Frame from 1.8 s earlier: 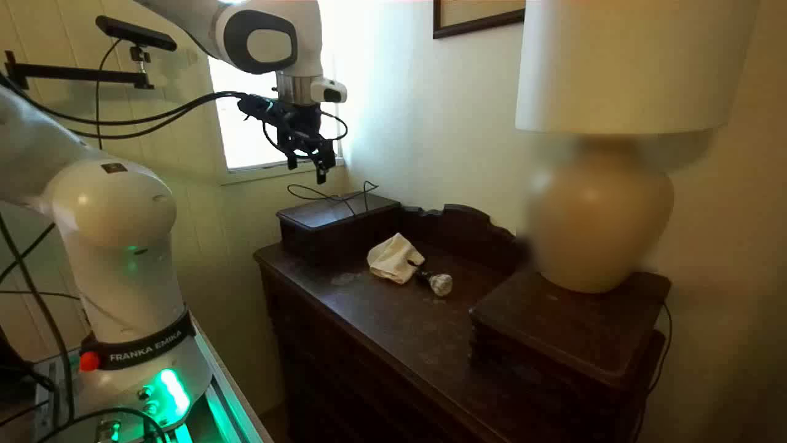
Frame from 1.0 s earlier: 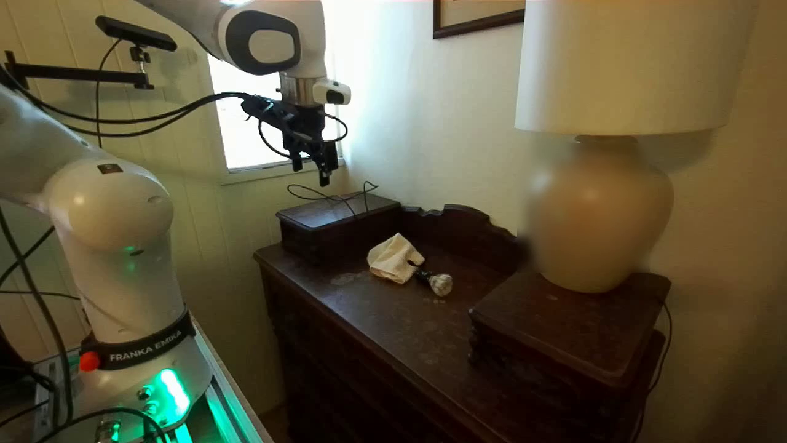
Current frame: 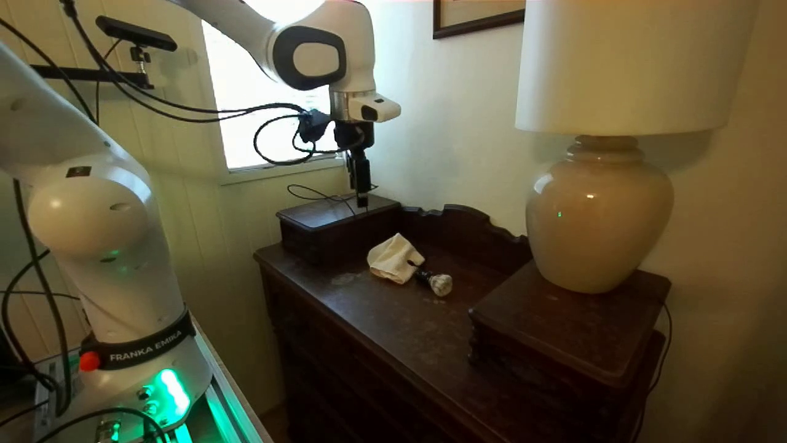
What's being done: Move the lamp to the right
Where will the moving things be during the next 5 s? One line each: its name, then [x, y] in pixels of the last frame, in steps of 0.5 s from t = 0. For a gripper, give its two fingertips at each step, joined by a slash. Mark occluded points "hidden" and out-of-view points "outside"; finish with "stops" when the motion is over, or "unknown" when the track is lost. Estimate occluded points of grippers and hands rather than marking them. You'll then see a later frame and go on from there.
gripper: [363, 206]/[356, 190] [389, 203]/[394, 189] [415, 214]/[424, 203] [416, 214]/[425, 203] [431, 223]/[450, 216] [463, 233]/[488, 227] [478, 242]/[501, 236] [496, 235]/[514, 223] [505, 244]/[522, 231] [516, 250]/[533, 236] [520, 251]/[538, 237]

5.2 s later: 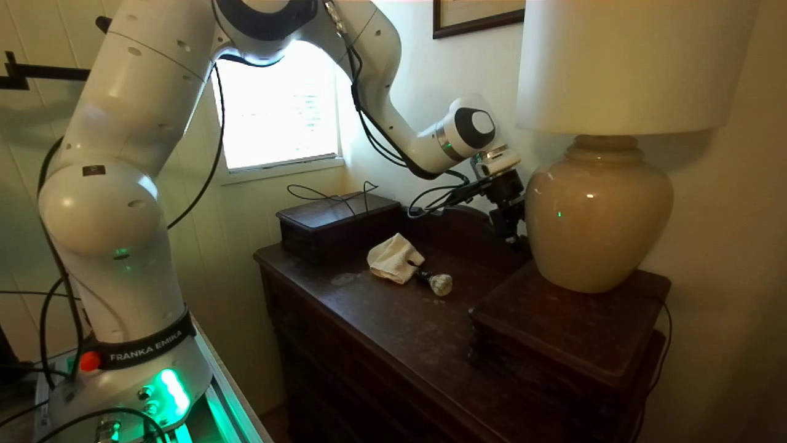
beige table lamp with white shade: [616, 137] [616, 137] [617, 137] [620, 138] [624, 138] [629, 139] [633, 140] stops
gripper: [521, 251]/[538, 237] [523, 250]/[538, 236] [524, 250]/[539, 236] [527, 251]/[541, 237] [530, 253]/[544, 238] [532, 255]/[546, 239] [535, 257]/[549, 240] [536, 256]/[549, 239] [509, 241]/[516, 230] [491, 224]/[485, 217] [457, 196]/[444, 189]

